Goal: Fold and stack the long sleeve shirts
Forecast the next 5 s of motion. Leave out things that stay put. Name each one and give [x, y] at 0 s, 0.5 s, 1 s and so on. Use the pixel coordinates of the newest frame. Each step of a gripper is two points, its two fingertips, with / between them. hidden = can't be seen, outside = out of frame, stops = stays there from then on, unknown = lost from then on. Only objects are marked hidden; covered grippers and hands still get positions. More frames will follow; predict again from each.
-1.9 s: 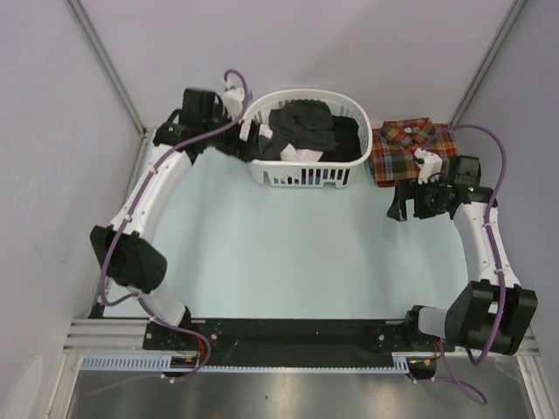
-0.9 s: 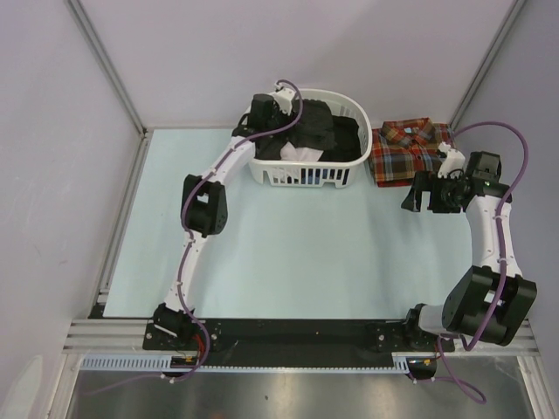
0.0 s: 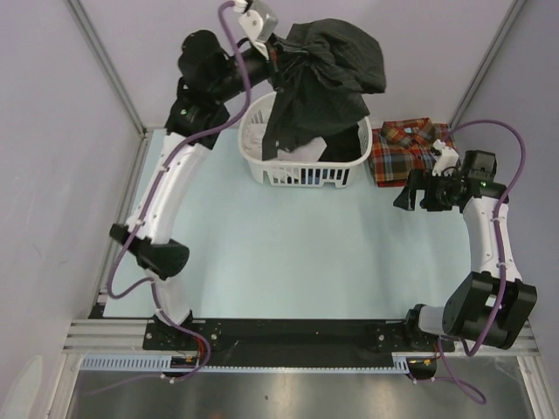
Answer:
dark pinstriped long sleeve shirt: [321, 82] [310, 178] [302, 256] [300, 256] [297, 255] [294, 247] [287, 233] [306, 233] [327, 255] [332, 264] [332, 264]
robot's left gripper: [312, 50]/[312, 50] [308, 115]/[310, 122] [258, 224]/[265, 246] [241, 242]/[248, 263] [241, 250]/[245, 259] [211, 232]/[211, 232] [187, 199]/[187, 199] [257, 179]/[257, 179] [363, 189]/[358, 216] [175, 196]/[196, 206] [146, 222]/[172, 226]
robot's right gripper: [395, 203]/[420, 203] [394, 202]/[418, 201] [381, 227]/[403, 220] [350, 243]/[368, 231] [324, 251]/[326, 248] [407, 218]/[407, 218] [416, 253]/[416, 253] [407, 233]/[427, 223] [409, 186]/[433, 180] [292, 236]/[297, 207] [244, 279]/[239, 253]

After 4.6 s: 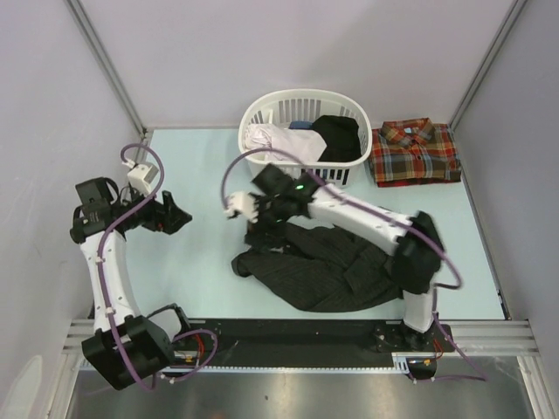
dark pinstriped long sleeve shirt: [332, 264] [332, 264] [266, 217] [274, 230] [279, 237] [279, 236] [279, 232] [274, 232] [268, 233] [266, 231] [264, 229]
robot's left gripper: [170, 209]/[191, 216] [144, 225]/[169, 228] [151, 211]/[171, 213] [168, 200]/[188, 209] [213, 248]/[218, 272] [246, 271]/[244, 295] [256, 274]/[256, 275] [287, 257]/[287, 257] [276, 223]/[276, 223] [271, 211]/[271, 211] [266, 205]/[266, 205]
robot's right gripper: [265, 252]/[267, 224] [245, 267]/[244, 262] [188, 147]/[188, 147] [371, 183]/[404, 164] [372, 235]/[391, 216] [350, 229]/[359, 219] [358, 238]/[363, 232] [366, 232]/[374, 223] [353, 242]/[364, 223] [344, 253]/[350, 234] [348, 246]/[357, 228]

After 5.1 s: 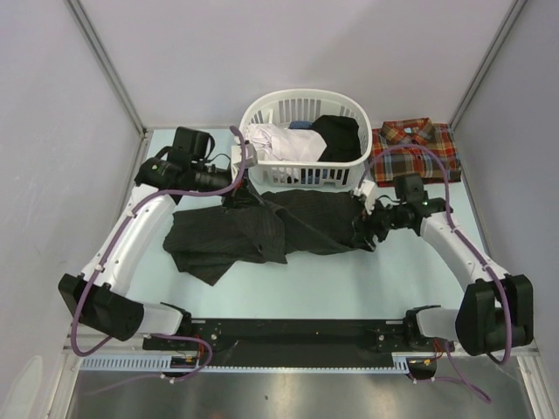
dark pinstriped long sleeve shirt: [264, 229] [264, 229] [289, 242] [287, 243] [284, 248] [286, 249] [289, 247] [304, 229] [318, 205] [297, 246] [297, 246]
robot's left gripper: [265, 204]/[265, 204] [266, 199]/[266, 199] [269, 261]/[265, 276] [215, 270]/[216, 273] [209, 240]/[209, 240] [220, 276]/[219, 288] [223, 284]/[223, 290] [212, 169]/[212, 169] [197, 190]/[197, 190] [189, 265]/[191, 291] [212, 253]/[215, 272]
robot's right gripper: [350, 244]/[359, 226] [339, 253]/[345, 233] [352, 217]/[352, 217] [366, 220]/[366, 220] [382, 223]/[382, 223] [381, 221]/[381, 221] [387, 220]/[387, 220] [400, 167]/[400, 167] [422, 189]/[422, 189] [413, 274]/[420, 251] [375, 260]/[377, 250]

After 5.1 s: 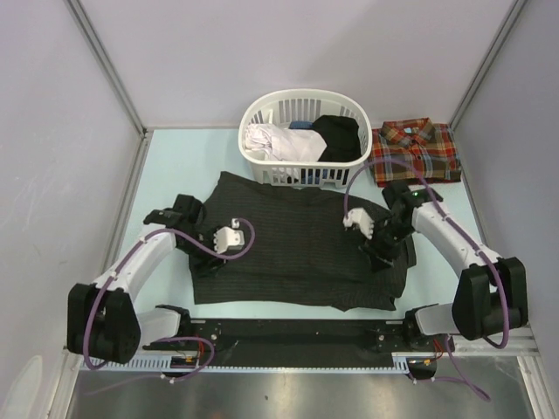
dark pinstriped long sleeve shirt: [297, 246] [297, 247] [298, 248] [298, 249] [298, 251] [298, 256] [298, 258] [298, 258] [296, 263] stops
robot's left gripper: [214, 257]/[216, 276] [214, 284]/[211, 303] [212, 294]/[212, 294] [227, 246]/[225, 261] [221, 283]/[220, 285] [229, 268]/[226, 283] [260, 229]/[263, 245] [243, 220]/[250, 236] [232, 230]/[240, 245] [228, 209]/[238, 222] [221, 216]/[230, 226]
robot's right gripper: [373, 270]/[374, 260] [385, 307]/[384, 298] [389, 298]/[389, 290] [371, 252]/[375, 245] [372, 268]/[374, 259] [379, 262]/[382, 253] [368, 211]/[376, 208] [357, 221]/[357, 221] [352, 272]/[357, 262] [357, 218]/[364, 215] [345, 236]/[350, 236]

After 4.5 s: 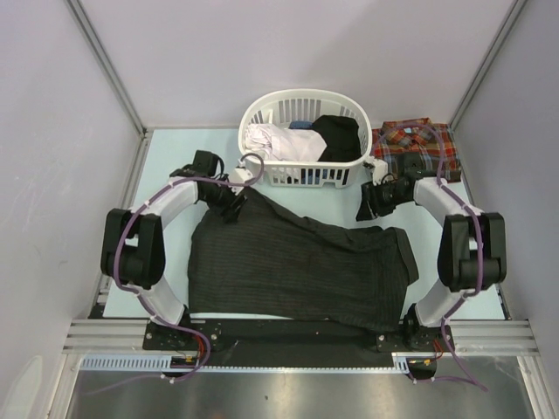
dark pinstriped long sleeve shirt: [297, 267] [297, 268] [297, 268] [296, 268] [293, 271] [293, 279] [293, 280] [293, 280] [293, 280] [296, 280] [299, 281]
robot's left gripper: [228, 208]/[237, 220] [220, 219]/[229, 228] [219, 231]/[220, 232] [217, 233]/[217, 233] [213, 236]/[213, 236] [210, 206]/[215, 219] [227, 223]/[224, 240] [217, 224]/[217, 239] [218, 225]/[218, 234] [216, 225]/[216, 225] [209, 283]/[209, 283]
robot's right gripper: [357, 219]/[364, 216] [346, 237]/[349, 237] [346, 223]/[348, 223] [363, 212]/[363, 212] [352, 256]/[352, 256] [357, 272]/[357, 271] [356, 275]/[356, 273] [356, 273]/[356, 272] [358, 269]/[358, 267] [354, 264]/[354, 263] [341, 244]/[344, 233]

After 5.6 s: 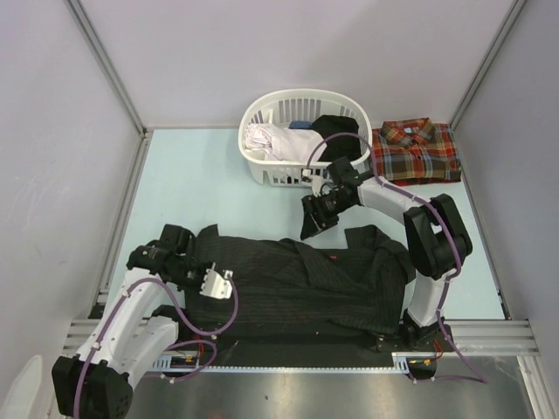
dark pinstriped long sleeve shirt: [299, 282] [299, 282] [302, 274] [305, 259] [303, 249] [301, 249] stops
robot's left gripper: [207, 282]/[207, 282] [206, 284]/[206, 284] [205, 287]/[205, 287] [218, 237]/[218, 237] [216, 201]/[216, 201] [210, 187]/[218, 194] [208, 177]/[218, 188] [222, 173]/[226, 187] [230, 178]/[231, 179] [228, 178]/[228, 184] [227, 184]/[227, 184]
robot's right gripper: [302, 238]/[311, 235] [293, 243]/[297, 242] [311, 209]/[311, 209] [353, 155]/[353, 155] [344, 126]/[344, 126] [336, 134]/[336, 134] stops

